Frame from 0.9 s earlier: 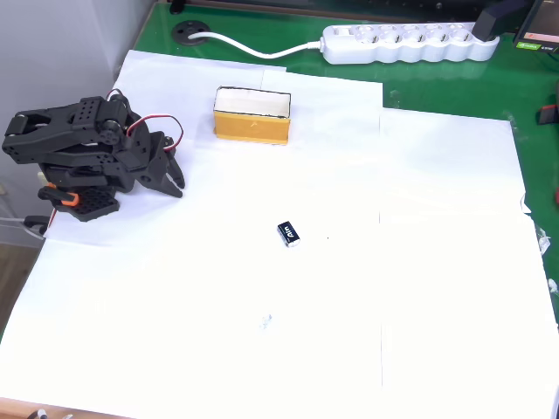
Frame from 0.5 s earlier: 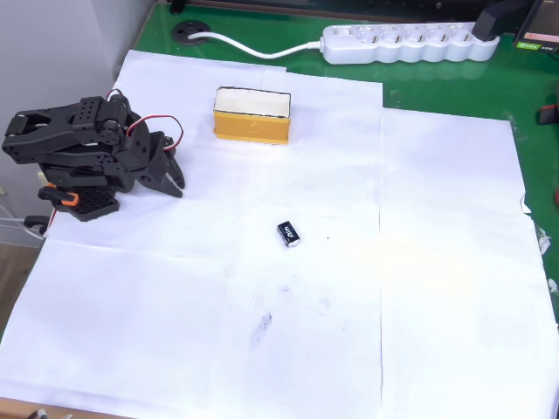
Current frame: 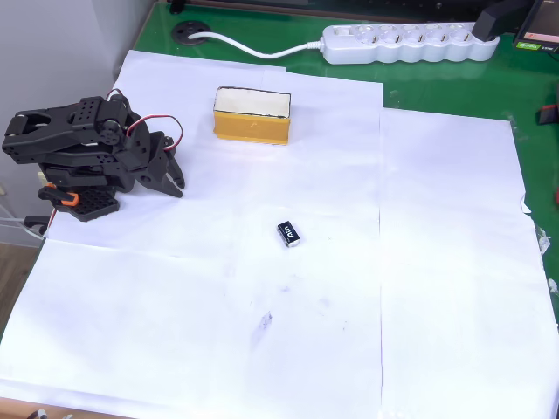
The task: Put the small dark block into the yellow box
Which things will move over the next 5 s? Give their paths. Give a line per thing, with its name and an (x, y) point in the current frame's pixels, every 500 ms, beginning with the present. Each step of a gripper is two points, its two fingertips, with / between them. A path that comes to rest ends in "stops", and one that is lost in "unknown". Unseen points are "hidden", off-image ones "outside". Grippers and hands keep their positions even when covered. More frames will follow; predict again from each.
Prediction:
small dark block: (289, 234) (289, 234) (289, 234) (289, 234) (289, 234) (289, 234) (289, 234) (289, 234) (291, 233) (294, 226) (302, 168)
black robot gripper: (182, 196)/(183, 187) (182, 196)/(183, 187) (181, 195)/(183, 186) (207, 161)/(208, 153) (259, 175)/(286, 152) (274, 219)/(308, 195) (277, 233)/(306, 214) (278, 241)/(304, 223) (282, 242)/(300, 228) (287, 235)/(301, 222) (298, 179)/(309, 166)

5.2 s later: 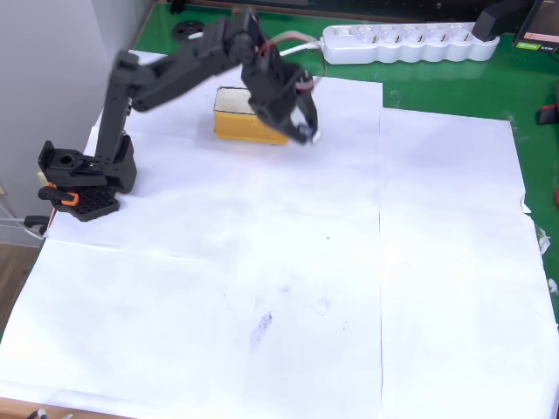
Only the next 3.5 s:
small dark block: (306, 132) (280, 94) hidden hidden hidden hidden hidden hidden
black robot gripper: (304, 144)/(314, 131) (277, 105)/(282, 92) (262, 92)/(265, 78) (254, 96)/(257, 80) (246, 97)/(247, 81) (232, 100)/(232, 90) (204, 156)/(205, 148) (190, 195)/(191, 186)

